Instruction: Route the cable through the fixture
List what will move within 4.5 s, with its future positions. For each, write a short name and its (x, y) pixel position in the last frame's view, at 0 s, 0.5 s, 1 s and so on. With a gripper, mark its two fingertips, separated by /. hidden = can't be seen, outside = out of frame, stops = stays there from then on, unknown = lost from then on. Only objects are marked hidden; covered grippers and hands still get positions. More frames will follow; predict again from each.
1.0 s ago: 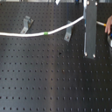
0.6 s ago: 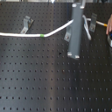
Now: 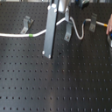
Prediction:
white cable with colored tape bands: (57, 24) (57, 21) (57, 20) (57, 21) (56, 21) (56, 21) (56, 22) (56, 23) (57, 24) (56, 25)
robot gripper: (67, 21)/(68, 19) (65, 20)/(66, 18) (64, 18)/(65, 16) (66, 20)/(67, 18) (64, 21)/(65, 18) (63, 21)/(64, 19) (63, 22)/(64, 19) (64, 23)/(65, 20) (64, 24)/(65, 22) (63, 27)/(64, 24)

